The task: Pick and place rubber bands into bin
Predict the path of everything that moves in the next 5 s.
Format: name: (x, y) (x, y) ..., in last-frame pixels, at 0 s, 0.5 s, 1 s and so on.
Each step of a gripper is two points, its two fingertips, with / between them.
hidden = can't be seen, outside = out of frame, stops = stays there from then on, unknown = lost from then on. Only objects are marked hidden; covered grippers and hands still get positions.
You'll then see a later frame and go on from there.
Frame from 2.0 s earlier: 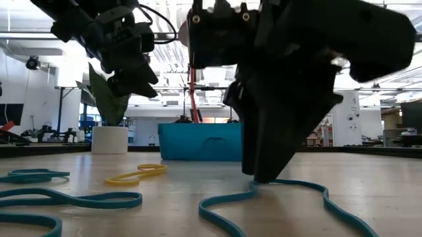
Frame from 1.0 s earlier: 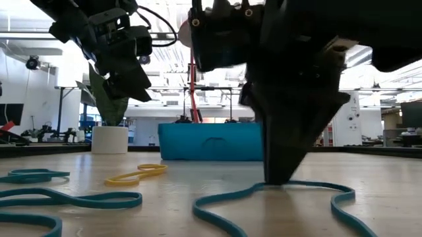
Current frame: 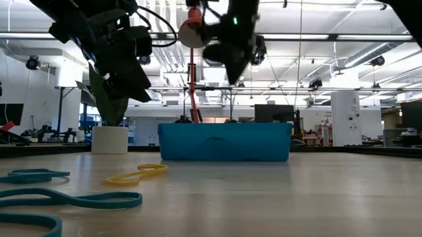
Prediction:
yellow rubber band: (136, 174) (136, 174) (136, 174) (136, 174) (134, 175) (140, 153) (196, 63) hidden hidden hidden hidden
robot's left gripper: (149, 97)/(149, 84) (149, 97)/(149, 84) (143, 81)/(126, 70) (169, 113)/(146, 107) (165, 167)/(149, 169) (126, 156)/(126, 156) (209, 67)/(209, 67) (216, 101)/(216, 101) (196, 92)/(193, 90) (99, 93)/(89, 79) (83, 94)/(98, 77)
robot's right gripper: (234, 83)/(234, 83) (244, 109)/(245, 105) (282, 83)/(273, 80) (391, 97)/(361, 92) outside/(391, 104) (415, 113)/(381, 103) (395, 113)/(373, 103) (398, 113)/(377, 102) (397, 113)/(376, 102) (381, 115)/(359, 102) (375, 118)/(361, 119)

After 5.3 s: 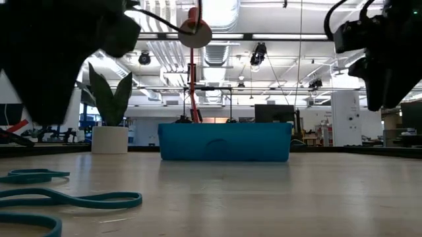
small teal rubber band: (32, 176) (29, 176) (27, 176) (119, 131) (212, 87) hidden hidden hidden hidden hidden hidden
robot's left gripper: (44, 127)/(59, 122) (13, 168)/(22, 172) (11, 208)/(8, 211) (168, 117)/(168, 117) (217, 51)/(217, 51) (217, 112)/(223, 110) (163, 58)/(160, 44) (28, 89)/(11, 55) outside outside outside
robot's right gripper: (388, 109)/(375, 112) (371, 102)/(360, 105) (368, 101)/(361, 105) (362, 99)/(359, 104) (343, 94)/(345, 100) (336, 83)/(335, 91) (337, 101)/(330, 103) (340, 135)/(328, 131) (335, 130)/(326, 127) (342, 140)/(331, 135) (337, 139)/(328, 135)

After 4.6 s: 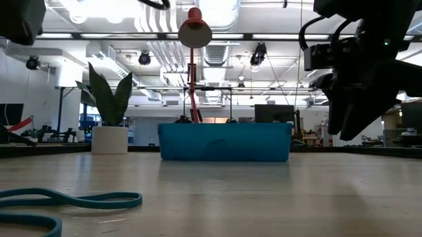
thick black rubber band: hidden hidden (56, 132) (203, 66) (206, 113) hidden hidden hidden hidden hidden hidden
long teal rubber band: (56, 207) (56, 207) (56, 207) (56, 207) (56, 207) (56, 207) (56, 207) (56, 207) (56, 207) (53, 210) (37, 133)
robot's left gripper: outside outside (131, 87)/(131, 87) (218, 37)/(218, 37) (211, 99)/(212, 98) (201, 71)/(204, 55) (109, 96)/(94, 71) (104, 191)/(84, 186) (15, 222)/outside outside (23, 117)/(23, 117)
robot's right gripper: (342, 140)/(331, 135) (333, 138)/(324, 134) (314, 130)/(307, 128) (310, 110)/(305, 111) (324, 104)/(324, 105) (325, 106)/(324, 106) (330, 112)/(325, 110) (334, 114)/(327, 112) (336, 117)/(329, 115) stops

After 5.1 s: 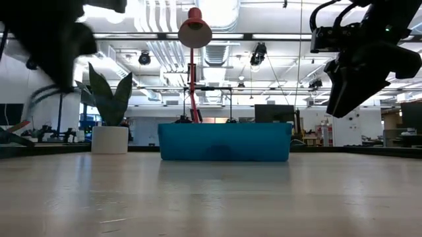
long teal rubber band: (33, 113) (216, 67) hidden hidden hidden hidden hidden hidden hidden hidden hidden
robot's left gripper: (70, 91)/(70, 91) (201, 52)/(201, 52) (179, 129)/(181, 129) (116, 62)/(114, 50) outside outside outside (147, 46)/(147, 46) (199, 88)/(199, 87) (187, 83)/(192, 76) outside
robot's right gripper: (335, 117)/(329, 115) (330, 116)/(327, 114) (330, 116)/(329, 115) (327, 117)/(325, 115) (319, 114)/(316, 112) (318, 114)/(316, 113) (318, 114)/(316, 113) (312, 115)/(312, 114) stops

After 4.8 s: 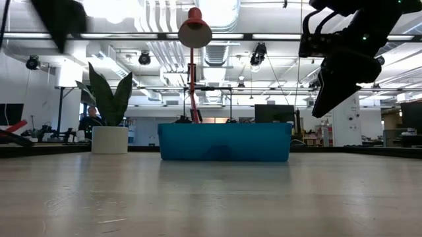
thin yellow rubber band: hidden hidden hidden hidden (18, 84) (105, 55) (205, 64) hidden hidden hidden hidden
robot's left gripper: (72, 56)/(66, 39) outside outside outside outside outside (206, 42)/(206, 42) (226, 87)/(235, 77) outside outside outside
robot's right gripper: (314, 117)/(314, 116) (302, 110)/(301, 110) (302, 110)/(301, 109) (304, 111)/(304, 111) (303, 110)/(303, 111) (303, 110)/(303, 111) (305, 111)/(306, 113) (311, 113)/(312, 116) (304, 34)/(300, 49) (345, 5)/(335, 26) (351, 12)/(342, 31)

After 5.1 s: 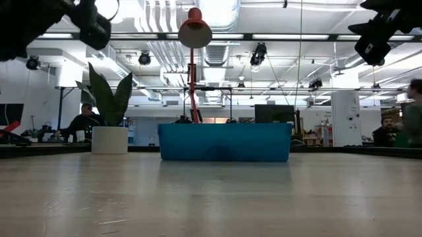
robot's left gripper: outside outside (85, 24)/outside (92, 2)/outside outside (106, 26)/(95, 13) (104, 46)/(89, 32) (106, 54)/(92, 42) (107, 61)/(93, 50) (108, 64)/(94, 54) (108, 64)/(93, 53)
robot's right gripper: (358, 9)/(347, 29) (359, 8)/(343, 25) (351, 48)/(338, 62) (355, 27)/(339, 42) (354, 34)/(339, 49) (354, 37)/(339, 52) (354, 37)/(339, 52) (354, 37)/(339, 52) (373, 20)/(351, 28) (359, 24)/(343, 30) (358, 28)/(341, 33)

